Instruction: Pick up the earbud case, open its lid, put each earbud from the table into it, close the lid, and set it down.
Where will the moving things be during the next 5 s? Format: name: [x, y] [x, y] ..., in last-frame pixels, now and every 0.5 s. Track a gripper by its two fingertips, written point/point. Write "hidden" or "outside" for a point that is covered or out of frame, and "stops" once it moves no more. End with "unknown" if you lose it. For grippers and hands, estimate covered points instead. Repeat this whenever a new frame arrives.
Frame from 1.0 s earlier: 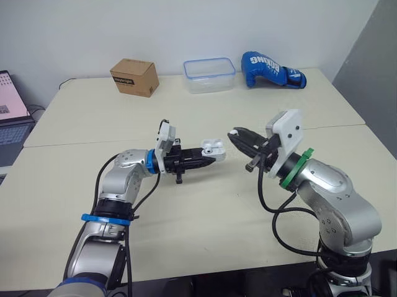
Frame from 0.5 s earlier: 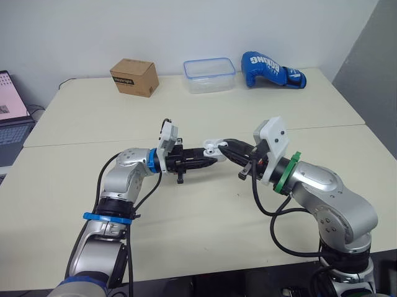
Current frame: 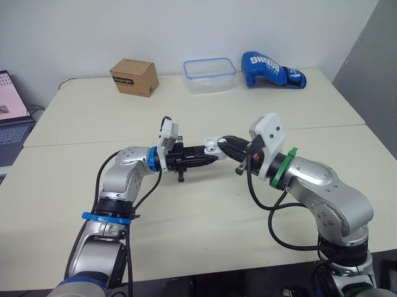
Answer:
white earbud case: [216, 148] [217, 148] [218, 149] [217, 152] [216, 157] [213, 153] [211, 163] [213, 165] [214, 167] [209, 165] [210, 165]
white earbud: [221, 141] [222, 145] [224, 148] [224, 149] hidden hidden hidden hidden hidden hidden hidden
left gripper: [218, 158]/[215, 149] [219, 158]/[216, 149] [220, 158]/[217, 149] [220, 161]/[217, 152] [218, 164]/[215, 155] [216, 158]/[213, 151] [214, 166]/[212, 161] [216, 168]/[214, 164] [215, 169]/[212, 165] [202, 170]/[193, 165] [184, 179]/[173, 171]
right gripper: [217, 143]/[222, 137] [214, 145]/[224, 133] [218, 136]/[227, 124] [221, 129]/[223, 127] [207, 139]/[209, 137] [222, 142]/[224, 140] [255, 153]/[257, 151] [256, 161]/[258, 159] [257, 167]/[259, 165] [256, 168]/[258, 166] [256, 181]/[257, 179]

